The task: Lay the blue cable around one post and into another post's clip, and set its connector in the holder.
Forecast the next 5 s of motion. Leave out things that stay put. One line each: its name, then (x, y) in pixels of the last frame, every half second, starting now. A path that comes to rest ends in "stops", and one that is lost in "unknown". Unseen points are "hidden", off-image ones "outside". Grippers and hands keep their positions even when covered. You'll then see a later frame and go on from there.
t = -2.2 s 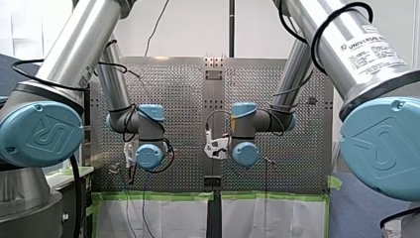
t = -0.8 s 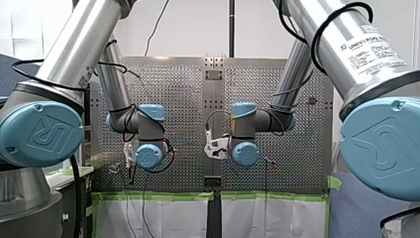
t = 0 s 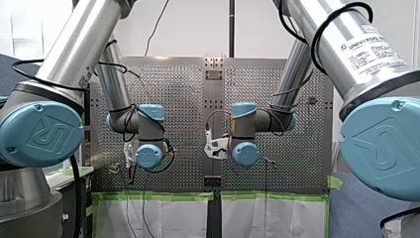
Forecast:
robot's right gripper: (228, 141) (228, 141) (228, 141) (228, 141) (228, 141) (228, 141) (228, 141) (228, 141) (228, 144) (229, 154) (229, 154)

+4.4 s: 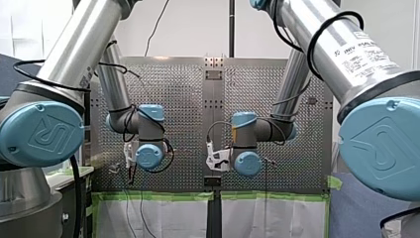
blue cable: (142, 192) (142, 192) (142, 192) (140, 189) (140, 179) (143, 166) (139, 155) (133, 147) (126, 143) (125, 141) (124, 138)
robot's left gripper: (164, 145) (164, 145) (164, 145) (159, 145) (160, 129) (157, 109) (146, 89) (138, 69) (129, 69) (128, 55) (123, 50)
robot's right gripper: (229, 154) (229, 154) (229, 154) (222, 148) (218, 128) (217, 100) (212, 78) (203, 81) (197, 67) (192, 59) (186, 53)

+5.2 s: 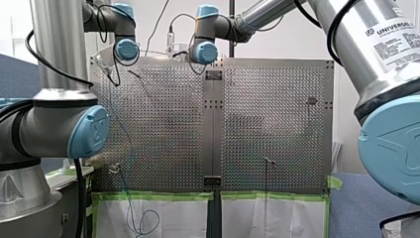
blue cable: (123, 137) (120, 140) (116, 144) (115, 148) (115, 150) (118, 149) (121, 149) (122, 148) (125, 148) (127, 146) (129, 145)
robot's left gripper: (120, 49) (112, 52) (112, 59) (110, 66) (114, 76) (117, 80) (119, 83) (121, 82) (120, 86) stops
robot's right gripper: (183, 54) (179, 57) (178, 60) (179, 65) (184, 67) (190, 69) (195, 76) (198, 80) (199, 82) (204, 90) (210, 101)

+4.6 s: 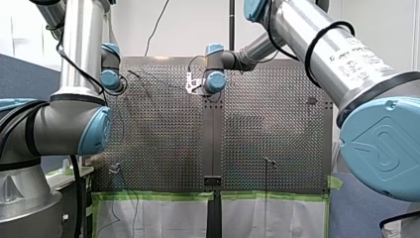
blue cable: (127, 146) (129, 144) (132, 143) (135, 141) (138, 139) (144, 136) (154, 138) (162, 140) (170, 140) (177, 139) (182, 138)
robot's right gripper: (205, 92) (211, 103) (218, 113) (229, 124) (243, 154) (259, 185) (280, 217) outside (305, 236) (322, 230) (329, 226)

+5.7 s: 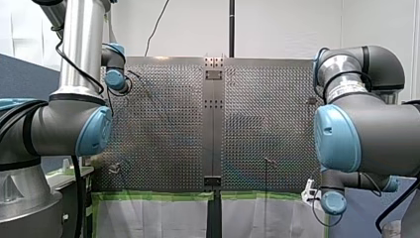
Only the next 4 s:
robot's left gripper: (124, 88) (126, 88) (125, 101) (124, 104) (112, 107) (104, 96) (102, 81) (109, 52) (116, 41)
robot's right gripper: (328, 204) (326, 181) (325, 166) (323, 165) (321, 165) stops

